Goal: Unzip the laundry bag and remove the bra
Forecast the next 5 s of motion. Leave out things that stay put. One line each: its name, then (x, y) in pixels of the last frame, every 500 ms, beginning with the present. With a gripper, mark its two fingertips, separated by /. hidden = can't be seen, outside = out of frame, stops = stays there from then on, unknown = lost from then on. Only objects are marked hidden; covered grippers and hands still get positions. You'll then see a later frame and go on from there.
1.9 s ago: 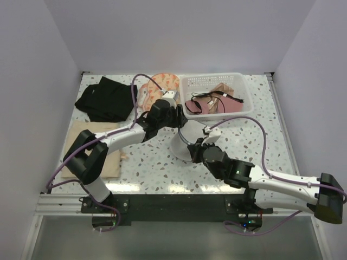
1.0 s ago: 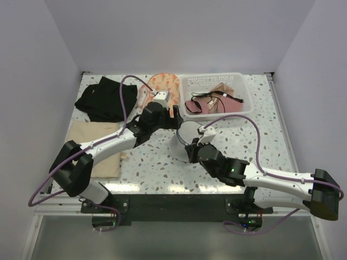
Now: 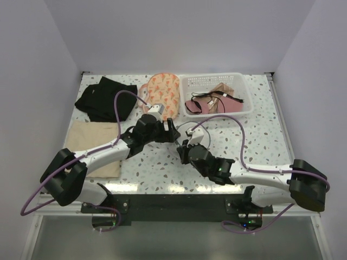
white mesh laundry bag: (192, 141) (192, 141) (190, 140) (185, 137) (183, 138) (181, 140) (179, 142) stops
robot's left gripper: (166, 133)/(180, 134) (175, 133)/(178, 133) (175, 133)/(175, 133) (170, 130)/(170, 130) (170, 132)/(170, 132) (168, 144)/(168, 144) (166, 155)/(168, 155) (164, 157)/(168, 159) (156, 152)/(162, 153) (156, 149)/(162, 150) (155, 148)/(162, 150)
robot's right gripper: (178, 148)/(178, 148) (177, 147)/(177, 147) (178, 148)/(178, 148) (185, 150)/(185, 150) (191, 150)/(191, 150) (191, 152)/(191, 152) (193, 155)/(194, 155) (197, 155)/(198, 155) (195, 153)/(205, 150) (179, 143)/(188, 139) (169, 144)/(175, 140)

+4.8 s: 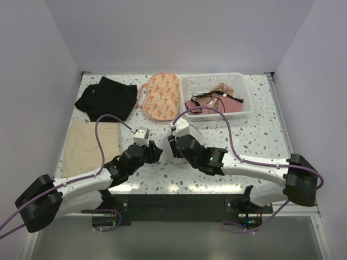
white mesh laundry bag: (182, 143) (182, 143) (182, 143) (182, 143) (182, 143) (181, 143) (183, 144) (192, 145) (195, 151) stops
robot's left gripper: (155, 148)/(162, 150) (155, 148)/(162, 149) (155, 149)/(162, 150) (154, 148)/(162, 149) (154, 146)/(164, 147) (154, 141)/(168, 143) (159, 135)/(175, 139) (165, 132)/(180, 136) stops
robot's right gripper: (171, 144)/(178, 140) (170, 145)/(176, 141) (173, 142)/(177, 140) (174, 143)/(175, 143) (176, 140)/(176, 140) (183, 139)/(183, 139) (196, 139)/(196, 139) (222, 144)/(223, 144) (229, 153)/(237, 156) (225, 147)/(236, 150) (210, 144)/(226, 145)

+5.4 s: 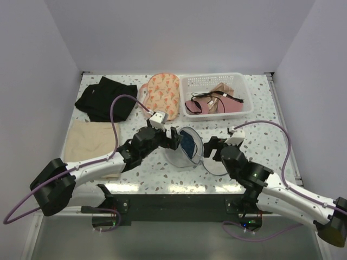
white mesh laundry bag: (195, 151) (195, 151) (195, 151) (195, 151) (195, 151) (195, 151) (196, 152) (197, 156) (196, 160) (191, 160) (181, 155)
robot's left gripper: (167, 130)/(182, 136) (173, 134)/(186, 141) (178, 137)/(183, 140) (179, 140)/(179, 140) (179, 139)/(179, 139) (179, 139)/(179, 139) (175, 139)/(175, 139) (170, 139)/(170, 139) (169, 142)/(169, 142) (166, 143)/(166, 143) (149, 146)/(149, 146)
robot's right gripper: (205, 144)/(222, 144) (201, 142)/(216, 143) (195, 142)/(209, 143) (191, 146)/(203, 146) (187, 148)/(198, 148) (184, 148)/(190, 148) (185, 144)/(185, 144) (187, 144)/(187, 144) (183, 150)/(183, 149) (189, 146)/(189, 146) (197, 140)/(197, 140)

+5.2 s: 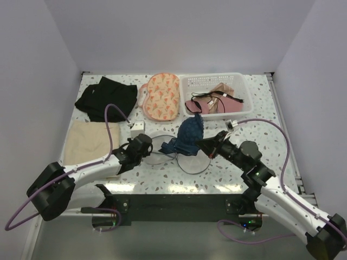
navy blue bra: (187, 138) (186, 143) (187, 147) (187, 148) (186, 148) (186, 148) (186, 148) (188, 146) (189, 142) (193, 138) (204, 129)
robot's left gripper: (144, 146)/(144, 146) (136, 147)/(136, 147) (136, 147)/(136, 147) (141, 146)/(141, 146) (144, 146)/(144, 146) (147, 145)/(149, 145) (149, 145)/(149, 145) (147, 146)/(147, 146) (145, 147)/(145, 147) (145, 148)/(145, 148) (145, 150)/(145, 150)
robot's right gripper: (195, 141)/(196, 141) (198, 149)/(198, 149) (207, 146)/(216, 147) (202, 139)/(210, 137) (194, 147)/(204, 142) (190, 152)/(201, 145) (195, 148)/(204, 144) (200, 146)/(202, 146) (202, 139)/(203, 139) (209, 130)/(209, 130) (217, 122)/(217, 122)

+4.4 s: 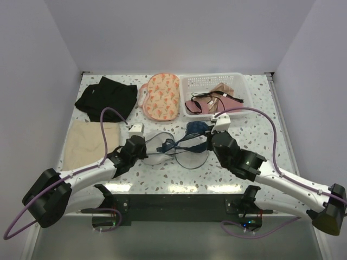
navy blue bra: (191, 139) (205, 130) (200, 125) (184, 117) (187, 93) (188, 87) (193, 95) (201, 99) (206, 100) (210, 100) (213, 100)
robot's right gripper: (208, 132)/(208, 132) (218, 123)/(218, 123) (209, 117)/(209, 117) (191, 105)/(191, 105) (193, 80)/(193, 80) (195, 70)/(195, 70) (204, 89)/(204, 89) (218, 94)/(218, 94) (228, 97)/(229, 97) (231, 92)/(239, 102) (235, 90)/(245, 102)

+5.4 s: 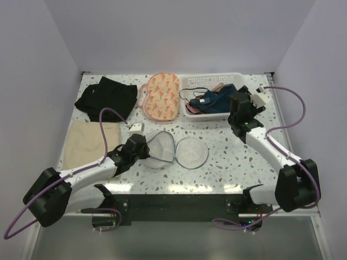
white mesh laundry bag: (175, 151) (175, 151) (174, 151) (174, 151) (174, 151) (174, 151) (173, 151) (177, 150) (183, 150) (185, 146) (182, 143)
robot's left gripper: (147, 149)/(148, 149) (143, 147)/(153, 146) (140, 144)/(152, 143) (136, 143)/(153, 142) (136, 143)/(153, 142) (134, 144)/(152, 143) (133, 144)/(151, 142) (133, 144)/(151, 142) (133, 144)/(151, 143) (135, 146)/(153, 145) (139, 147)/(157, 147)
robot's right gripper: (238, 94)/(249, 106) (223, 117)/(237, 124) (213, 137)/(227, 141) (210, 147)/(224, 150) (204, 151)/(217, 153) (202, 151)/(209, 152) (206, 151)/(206, 151) (211, 151)/(211, 151) (218, 144)/(218, 144) (218, 135)/(218, 135) (202, 131)/(202, 131)

